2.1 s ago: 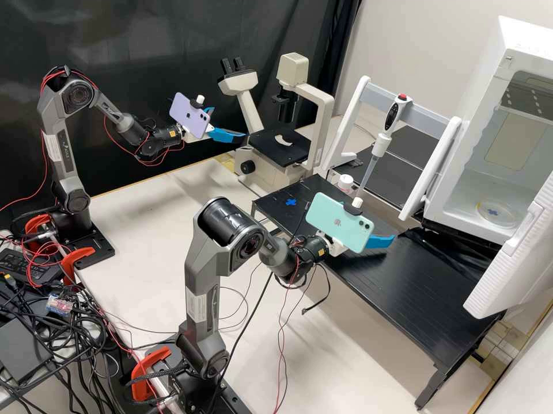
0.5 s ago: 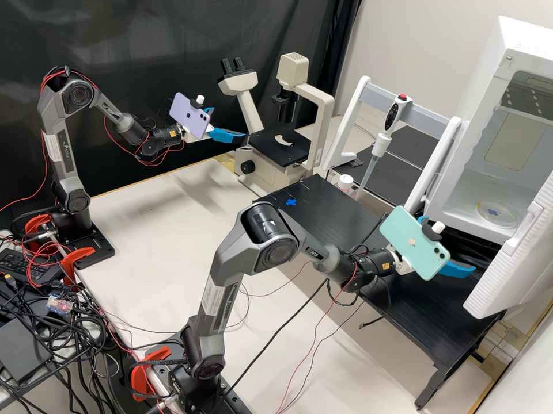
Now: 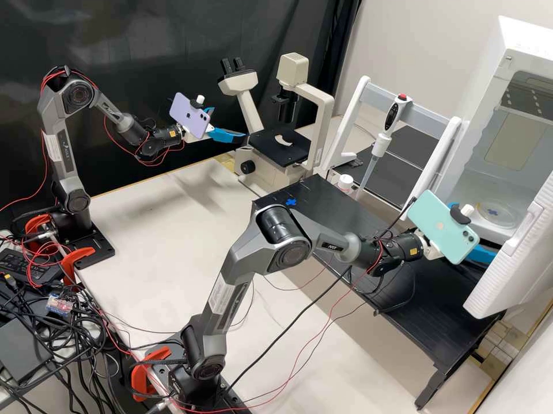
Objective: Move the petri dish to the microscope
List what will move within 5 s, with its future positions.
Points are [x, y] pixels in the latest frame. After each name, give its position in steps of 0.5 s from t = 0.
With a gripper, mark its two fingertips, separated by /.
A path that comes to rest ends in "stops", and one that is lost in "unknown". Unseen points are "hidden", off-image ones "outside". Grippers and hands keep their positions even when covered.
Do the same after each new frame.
robot's right gripper: [503, 254]/[464, 210] [507, 242]/[468, 204] [516, 236]/[476, 200] [512, 221]/[482, 198] [512, 226]/[483, 202] [511, 226]/[483, 202] [508, 226]/[479, 202] [506, 228]/[477, 204] [513, 233]/[484, 206] [518, 223]/[488, 196] [508, 226]/[477, 201]

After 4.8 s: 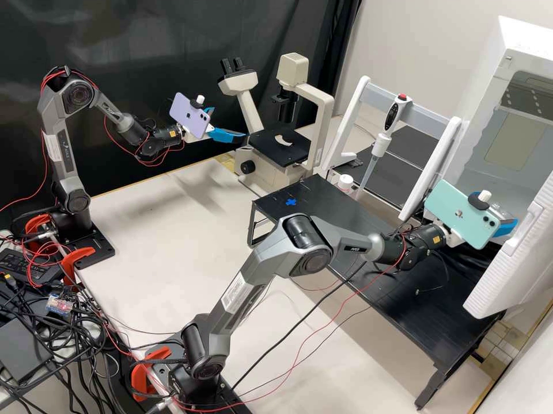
robot's right gripper: [515, 224]/[484, 198] [502, 226]/[470, 202] [499, 218]/[467, 194] [510, 221]/[464, 187] [507, 237]/[463, 203] [509, 235]/[463, 200] [516, 225]/[469, 190] [514, 233]/[467, 199] [508, 225]/[476, 203] stops

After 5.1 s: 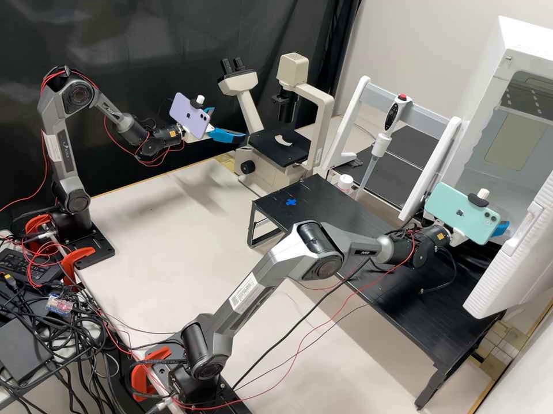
clear petri dish: [489, 212] [482, 216] [475, 221] [455, 221] [382, 205] hidden hidden hidden hidden hidden hidden
robot's right gripper: [506, 224]/[474, 202] [501, 230]/[470, 207] [509, 244]/[477, 218] [473, 237]/[441, 209] [395, 220]/[363, 199] [345, 177]/[311, 166] [315, 156]/[282, 150] [306, 150]/[275, 145] [297, 137]/[267, 136] [293, 138]/[264, 137] [307, 144]/[279, 138]

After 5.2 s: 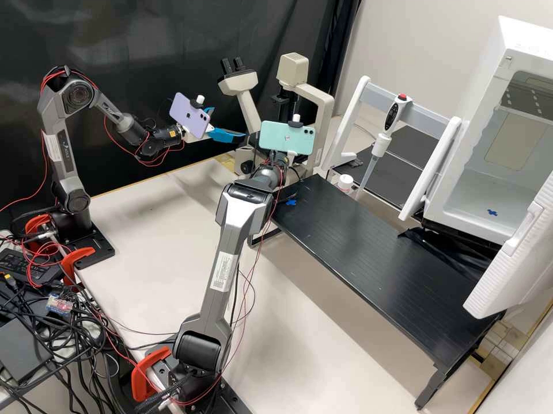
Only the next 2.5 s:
robot's right gripper: [303, 147]/[276, 141] [308, 151]/[267, 142] [310, 153]/[268, 145] [303, 156]/[260, 151] [308, 158]/[261, 155] [349, 209]/[302, 192]

